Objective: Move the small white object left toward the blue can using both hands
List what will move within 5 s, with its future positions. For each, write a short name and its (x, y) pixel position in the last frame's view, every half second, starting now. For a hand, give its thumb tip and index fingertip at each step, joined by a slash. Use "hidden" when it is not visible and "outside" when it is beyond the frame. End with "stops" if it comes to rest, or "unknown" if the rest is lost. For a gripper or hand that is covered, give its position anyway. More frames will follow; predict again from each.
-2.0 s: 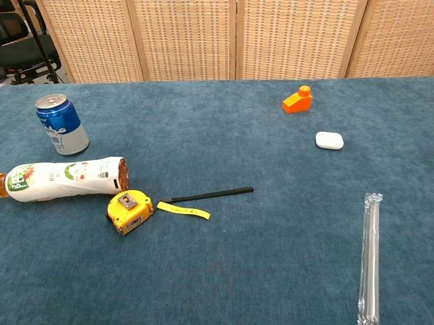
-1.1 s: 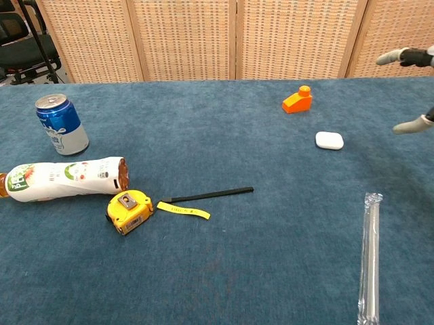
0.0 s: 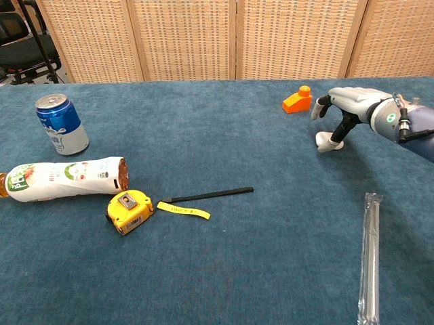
white earbud case: (330, 140) (333, 143) (288, 128) (239, 131) (216, 169) (224, 181) stops
left robot hand: outside outside outside outside outside outside outside outside (0, 140)/(56, 26) (159, 173)/(192, 93) (222, 183)/(238, 117)
right robot hand: (319, 150)/(313, 118) (317, 152)/(320, 134) (273, 139)/(275, 118) (222, 143)/(225, 122) (201, 185)/(201, 160) (218, 198)/(201, 158) (279, 178)/(242, 105) (411, 144)/(370, 53) outside outside outside

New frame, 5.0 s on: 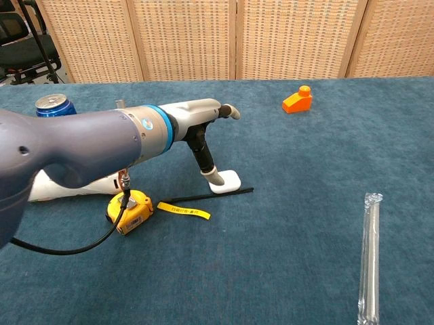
white earbud case: (224, 181) (224, 181) (224, 181) (224, 178) (225, 175) (219, 145) (150, 112) (36, 118) (16, 137) (29, 143) (60, 161)
left robot hand: (222, 183)/(238, 117) (222, 199)/(227, 141) (231, 201)/(237, 162) (229, 194)/(228, 163) (229, 191)/(230, 162) (221, 160)/(224, 132) (151, 128)/(158, 99) (37, 134)/(48, 104) (19, 153)/(28, 123) (27, 153)/(33, 123) (24, 149)/(29, 112)

